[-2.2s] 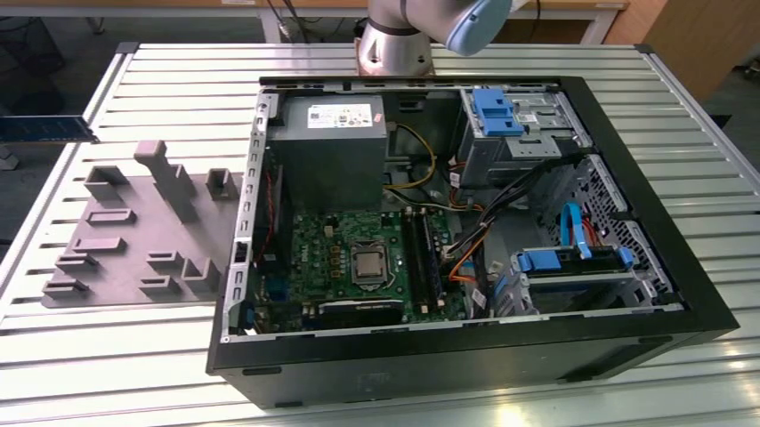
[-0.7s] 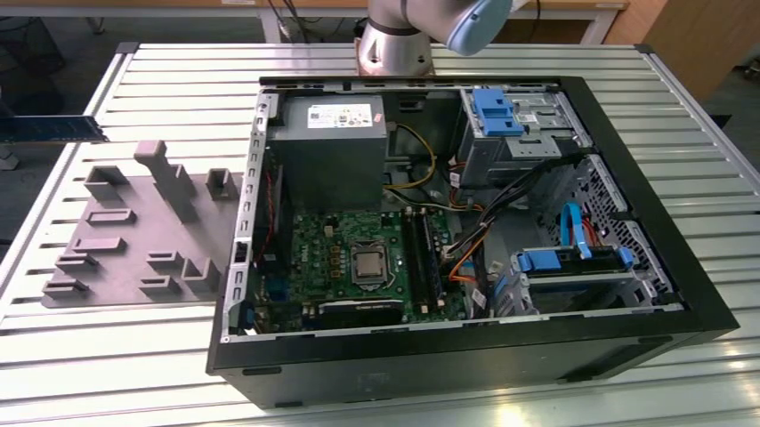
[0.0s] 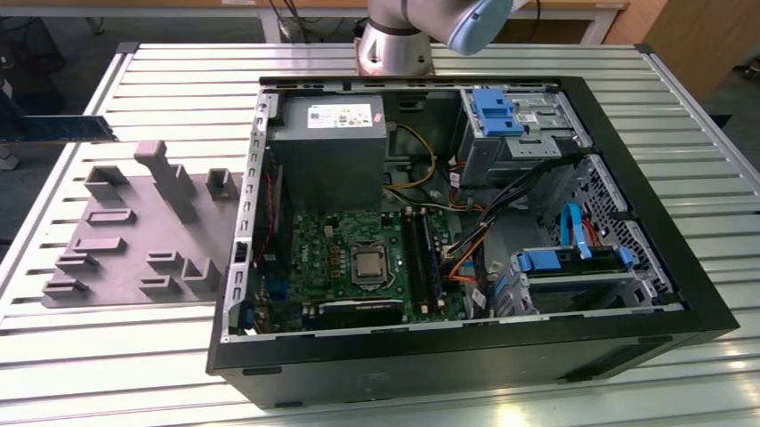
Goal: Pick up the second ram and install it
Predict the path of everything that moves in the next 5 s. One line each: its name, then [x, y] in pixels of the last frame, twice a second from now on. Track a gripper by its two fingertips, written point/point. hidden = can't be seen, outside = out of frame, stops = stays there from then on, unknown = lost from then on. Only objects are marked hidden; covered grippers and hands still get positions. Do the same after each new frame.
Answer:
blue RAM stick: [25, 129] [33, 129] [40, 128] [46, 128] [51, 128] [56, 128] [60, 128] [63, 128] [66, 128] [69, 128] [74, 128]
gripper: [17, 154]/[15, 157] [25, 153]/[23, 156] [31, 153]/[29, 156] [36, 152]/[34, 156] [42, 152]/[40, 155] [47, 152]/[46, 155] [51, 152]/[49, 155] [55, 151]/[53, 155] [57, 151]/[55, 155] [61, 151]/[59, 154] [65, 151]/[64, 154]

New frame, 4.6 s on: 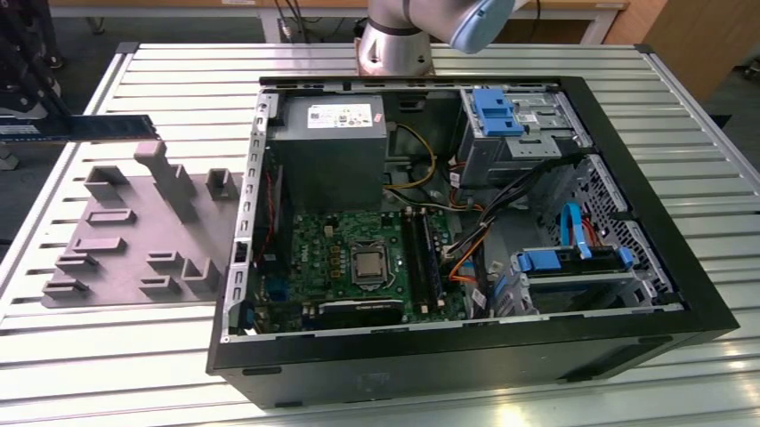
blue RAM stick: [70, 128] [75, 128] [80, 128] [85, 128] [90, 128] [94, 128] [98, 128] [101, 127] [103, 127] stops
gripper: [62, 151]/[60, 154] [66, 151]/[64, 154] [71, 150]/[70, 154] [77, 150]/[75, 153] [82, 150]/[80, 153] [85, 150]/[84, 153] [89, 149]/[87, 153] [92, 149]/[90, 152] [95, 149]/[93, 152] stops

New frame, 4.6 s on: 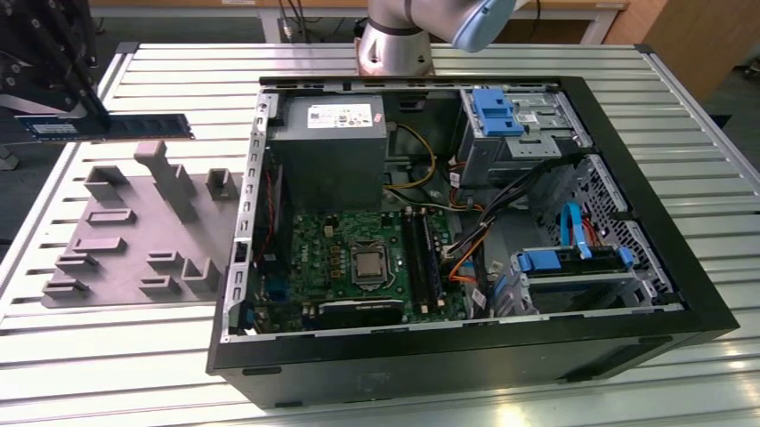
blue RAM stick: [107, 127] [109, 127] [111, 127] [114, 127] [116, 127] [118, 127] [120, 127] [121, 127] [123, 127] [128, 127] [131, 127]
gripper: [97, 149]/[96, 152] [100, 149]/[98, 152] [102, 149]/[101, 152] [104, 148]/[103, 152] [107, 148]/[105, 152] [109, 148]/[107, 151] [111, 148]/[110, 151] [113, 148]/[111, 151] [115, 148]/[114, 151] [120, 148]/[118, 151] [123, 147]/[121, 151]

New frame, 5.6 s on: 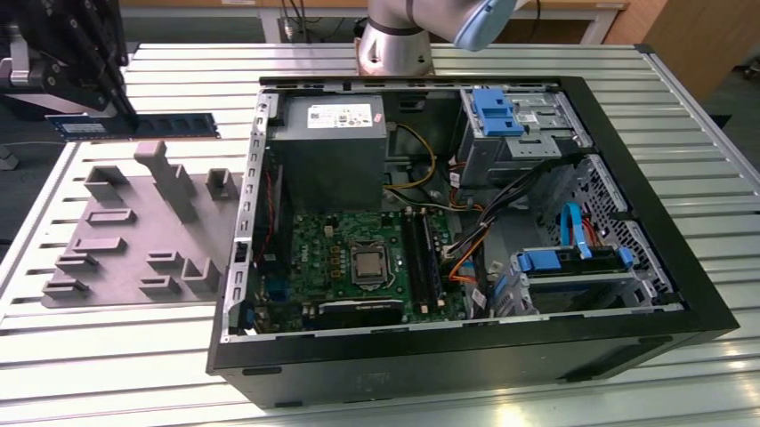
blue RAM stick: [134, 127] [136, 127] [138, 127] [143, 126] [147, 126] [151, 126] [154, 126] [158, 126] [161, 126] [164, 126] [167, 126]
gripper: [125, 147]/[123, 150] [126, 147]/[125, 150] [131, 147]/[130, 150] [134, 147]/[133, 150] [138, 146]/[137, 150] [142, 146]/[140, 149] [145, 146]/[144, 149] [148, 146]/[147, 149] [150, 146]/[149, 149] [154, 146]/[153, 149] [156, 145]/[155, 149]

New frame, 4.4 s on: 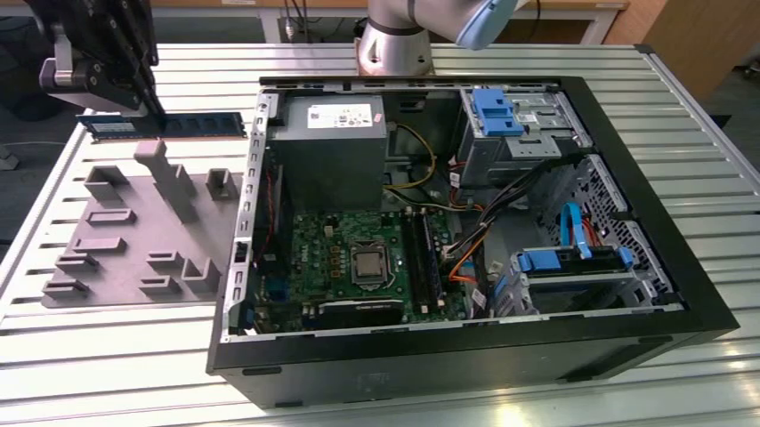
blue RAM stick: [164, 126] [167, 126] [170, 126] [173, 126] [178, 125] [185, 125] [193, 125] [202, 125] [210, 125] [219, 125] [226, 125]
gripper: [153, 146]/[152, 149] [156, 146]/[155, 149] [158, 145]/[157, 149] [161, 145]/[160, 148] [166, 145]/[165, 148] [174, 144]/[173, 148] [184, 144]/[183, 147] [192, 143]/[192, 146] [200, 143]/[200, 146] [208, 142]/[207, 146] [216, 142]/[215, 145]

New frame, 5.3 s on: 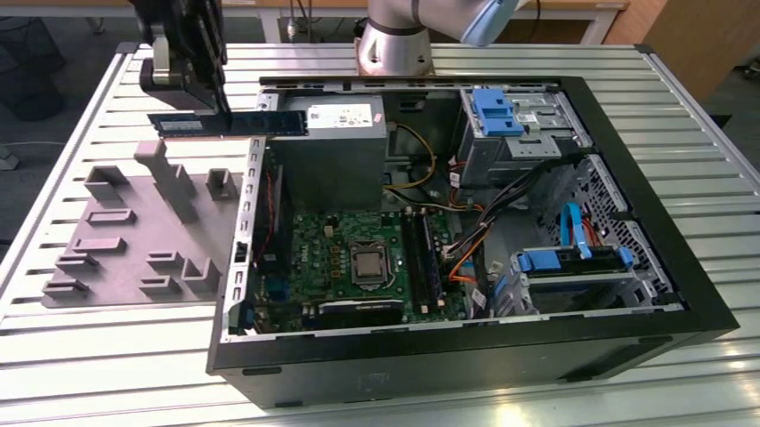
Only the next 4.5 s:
blue RAM stick: [230, 125] [238, 124] [245, 123] [252, 123] [259, 123] [267, 123] [277, 123] [284, 123] [293, 123] [300, 122]
gripper: [220, 142]/[220, 145] [228, 141]/[228, 144] [235, 141]/[234, 144] [241, 140]/[240, 144] [248, 140]/[248, 143] [258, 139]/[257, 143] [267, 139]/[267, 142] [275, 138]/[275, 142] [283, 138]/[283, 141] [291, 138]/[290, 141]

